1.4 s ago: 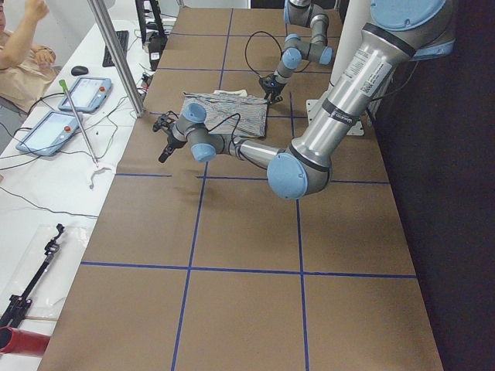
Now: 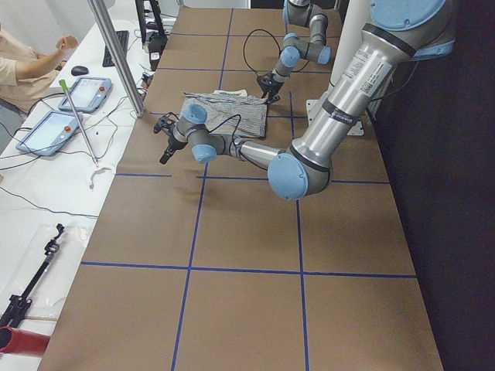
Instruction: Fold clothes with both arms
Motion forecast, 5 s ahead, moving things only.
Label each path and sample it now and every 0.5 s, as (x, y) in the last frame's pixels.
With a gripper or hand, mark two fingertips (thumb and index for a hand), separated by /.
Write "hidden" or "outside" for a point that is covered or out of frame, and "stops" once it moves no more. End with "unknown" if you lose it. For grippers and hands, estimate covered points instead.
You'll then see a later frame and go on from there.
hand on the right: (67, 44)/(60, 43) (61, 39)/(56, 37) (56, 33)/(52, 30) (52, 30)/(48, 26) (51, 41)/(46, 39) (46, 50)/(41, 51) (42, 59)/(36, 62) outside outside outside outside
robot's right gripper: (266, 104)/(262, 99) (265, 103)/(263, 100) (263, 99)/(263, 99) (266, 90)/(266, 89) (271, 91)/(268, 86) (260, 91)/(255, 78) (249, 97)/(245, 88) (248, 98)/(246, 93) (248, 95)/(248, 95) (248, 91)/(248, 91) (250, 86)/(250, 86)

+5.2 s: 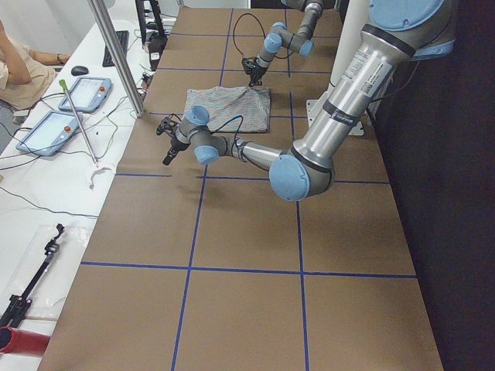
robot's left gripper: (166, 164)/(175, 150) (172, 157)/(181, 142) (203, 140)/(207, 123) (246, 126)/(245, 109) (262, 130)/(259, 117) (262, 131)/(259, 122) (261, 134)/(259, 124) (263, 132)/(261, 124) (263, 128)/(262, 126) stops
robot's right gripper: (250, 86)/(250, 86) (249, 83)/(245, 75) (250, 76)/(249, 70) (246, 73)/(249, 69) (245, 73)/(248, 69) (245, 73)/(248, 69) (245, 73)/(248, 69) (245, 73)/(248, 69) (245, 73)/(248, 69) (247, 79)/(251, 77) (253, 90)/(259, 86)

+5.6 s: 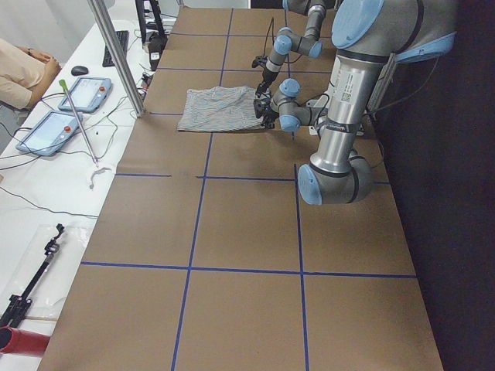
striped shirt: (226, 109) (226, 109) (226, 109) (226, 109) (226, 109) (226, 109) (227, 109) (235, 110) (248, 112) (249, 116) (246, 118)
hand on the right: (35, 54)/(29, 50) (32, 54)/(26, 50) (30, 54)/(24, 50) (30, 54)/(24, 50) (28, 54)/(22, 50) (24, 54)/(18, 51) (20, 54)/(13, 51) stops
robot's left gripper: (263, 125)/(263, 124) (263, 124)/(263, 124) (263, 124)/(263, 124) (263, 124)/(263, 124) (263, 124)/(263, 124) (263, 124)/(263, 123) (264, 120)/(263, 120) (273, 100)/(273, 100) (282, 92)/(282, 92) (259, 106)/(259, 105) (238, 120)/(238, 120)
robot's right gripper: (258, 98)/(263, 93) (260, 99)/(265, 93) (260, 99)/(265, 94) (261, 99)/(265, 95) (262, 99)/(264, 96) (261, 98)/(263, 97) (262, 97)/(262, 97) (268, 81)/(268, 80) (276, 70)/(276, 70) (259, 84)/(259, 84) (239, 97)/(240, 97)

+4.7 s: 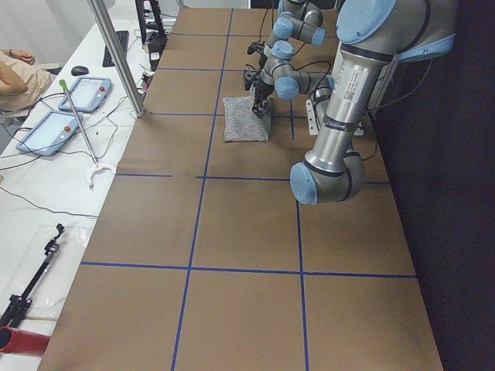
robot's left gripper: (248, 112)/(248, 112) (233, 125)/(233, 124) (230, 131)/(230, 130) (220, 132)/(223, 120) stops
robot's right gripper: (248, 91)/(249, 90) (236, 99)/(236, 99) (234, 100)/(235, 99) (231, 101)/(235, 95) (241, 109)/(242, 97) (242, 112)/(242, 99) (243, 111)/(242, 99) (245, 112)/(244, 100) (237, 109)/(236, 96) (218, 102)/(218, 88) (217, 103)/(217, 91)

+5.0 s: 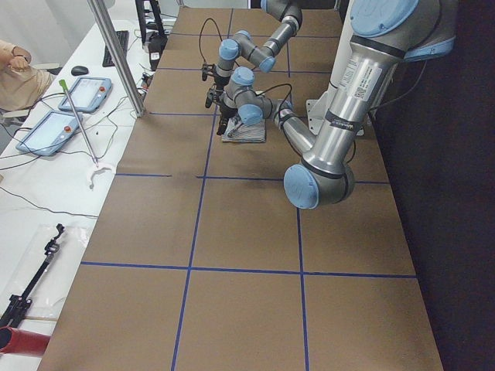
hand on the left: (22, 60)/(26, 64) (21, 56)/(25, 58) (19, 53)/(24, 53) (22, 54)/(26, 53) (26, 57)/(29, 56) stops
hand on the right: (16, 54)/(13, 53) (18, 51)/(15, 48) (20, 47)/(17, 44) (17, 48)/(12, 44) (11, 50)/(6, 47) stops
robot's left gripper: (219, 134)/(222, 119) (219, 134)/(222, 119) (219, 134)/(222, 119) (219, 134)/(222, 119) (219, 135)/(222, 120) (234, 137)/(236, 123) (240, 141)/(241, 128) (218, 145)/(219, 133) (188, 154)/(192, 142) (188, 147)/(194, 134) (190, 146)/(196, 133)
robot's right gripper: (218, 104)/(218, 91) (236, 112)/(235, 99) (243, 113)/(241, 100) (230, 109)/(229, 96) (211, 98)/(212, 85) (206, 90)/(206, 77) (207, 88)/(207, 76) (208, 87)/(208, 75) (210, 87)/(210, 75) (223, 90)/(224, 79) (252, 101)/(253, 91)

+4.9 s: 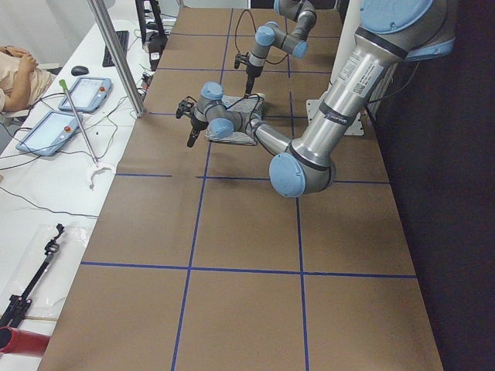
robot's left gripper: (190, 146)/(196, 133) (190, 146)/(196, 132) (190, 146)/(196, 132) (194, 141)/(200, 127) (204, 141)/(214, 128) (196, 192)/(211, 177) (205, 255)/(214, 230) (219, 277)/(227, 250) stops
robot's right gripper: (245, 98)/(247, 88) (260, 105)/(261, 95) (263, 108)/(264, 97) (255, 96)/(255, 86) (231, 48)/(229, 39) (240, 12)/(236, 4) (256, 10)/(255, 3) (256, 7)/(256, 1) stops

